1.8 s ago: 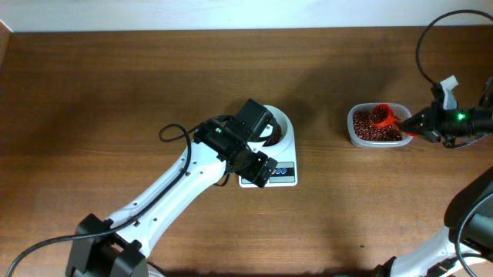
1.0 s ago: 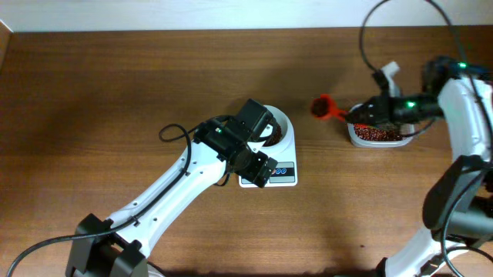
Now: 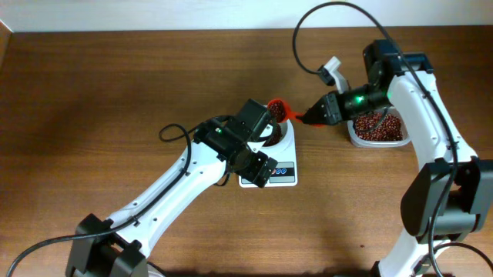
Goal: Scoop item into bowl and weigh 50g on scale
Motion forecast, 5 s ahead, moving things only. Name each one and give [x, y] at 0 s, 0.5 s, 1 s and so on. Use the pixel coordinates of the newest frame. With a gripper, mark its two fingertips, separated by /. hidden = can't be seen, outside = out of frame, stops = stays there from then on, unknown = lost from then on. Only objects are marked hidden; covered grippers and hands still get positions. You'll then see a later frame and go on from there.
robot's right gripper: [304, 120]/[304, 120] [302, 115]/[302, 115] [297, 121]/[297, 121] [294, 114]/[294, 114] [289, 115]/[289, 115] stops

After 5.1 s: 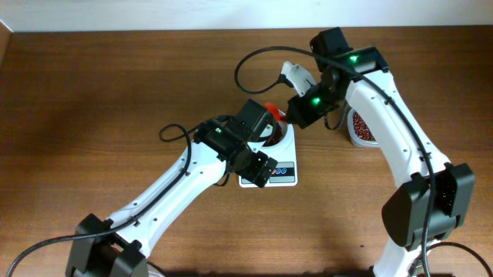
red measuring scoop: [277, 113] [276, 112] [275, 112] [283, 108] [335, 97] [405, 119] [376, 113] [297, 109] [275, 112] [276, 118] [278, 120]
robot's right gripper: [288, 119]/[288, 119] [287, 118]/[287, 118] [286, 118]/[286, 118] [285, 116]/[285, 116] [356, 97]/[356, 97] [415, 123]/[416, 123] [398, 113]/[398, 113] [300, 113]/[300, 113] [287, 118]/[287, 118] [286, 122]/[286, 122] [288, 123]/[288, 123]

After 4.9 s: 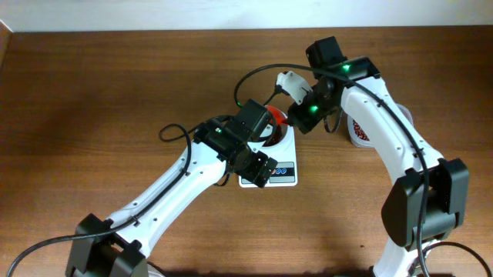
red measuring scoop: [279, 118] [277, 129] [273, 136] [280, 120] [282, 132] [283, 124] [284, 115] [284, 110] [280, 119] [334, 124] [387, 126]
robot's right gripper: [289, 122]/[289, 122] [287, 131]/[287, 131] [282, 136]/[282, 136] [290, 125]/[290, 125] [290, 142]/[290, 142] [283, 143]/[284, 143] [299, 117]/[299, 117] [299, 122]/[299, 122] [292, 130]/[292, 130] [358, 114]/[358, 114] [392, 141]/[392, 141]

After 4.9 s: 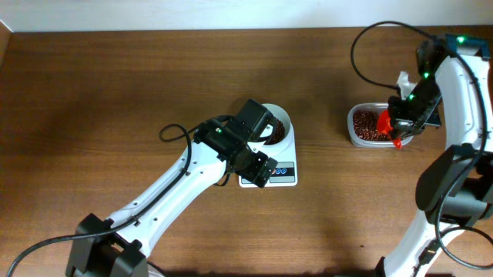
red measuring scoop: [387, 126] [386, 127] [385, 127] [385, 127] [386, 125] [390, 124] hidden [280, 110] [274, 119] [277, 129] [270, 141]
robot's right gripper: [393, 138]/[393, 138] [383, 137]/[392, 138] [390, 119]/[419, 124] [376, 145]/[390, 151] [378, 144]/[386, 147] [390, 139]/[390, 139] [397, 134]/[397, 134] [322, 118]/[322, 118] [294, 131]/[294, 131] [293, 136]/[293, 136] [284, 146]/[284, 146]

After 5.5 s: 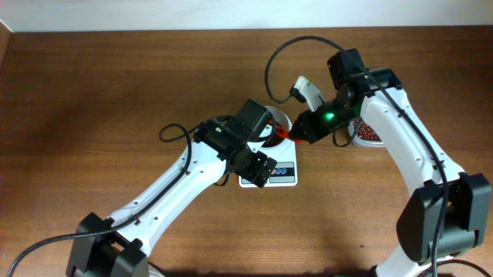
red measuring scoop: [278, 130] [280, 109] [293, 83] [285, 111] [276, 137] [273, 121] [278, 116] [279, 126] [277, 129] [278, 122] [303, 104]
robot's right gripper: [292, 135]/[292, 135] [301, 122]/[301, 122] [312, 100]/[312, 99] [296, 127]/[297, 127] [288, 144]/[288, 144] [291, 133]/[291, 133] [297, 132]/[297, 132] [293, 141]/[293, 141] [283, 148]/[283, 148] [292, 139]/[292, 139] [313, 118]/[313, 118]

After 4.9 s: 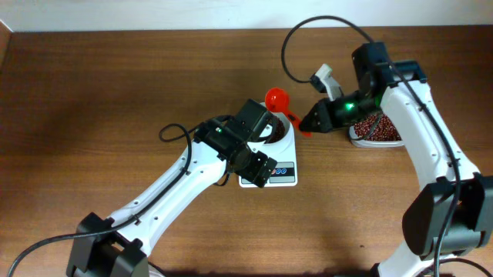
red measuring scoop: [283, 107] [379, 93] [398, 125] [377, 128] [388, 136] stops
robot's left gripper: [233, 154]/[265, 173] [233, 154]/[265, 173] [233, 154]/[265, 173] [233, 154]/[265, 173] [233, 154]/[265, 173] [233, 154]/[265, 173] [231, 147]/[264, 167] [143, 113]/[192, 125] [139, 156]/[182, 163] [134, 171]/[173, 168] [134, 171]/[173, 168]
robot's right gripper: [302, 127]/[302, 127] [386, 116]/[386, 116] [401, 133]/[401, 133] [383, 130]/[383, 130] [368, 111]/[405, 116] stops

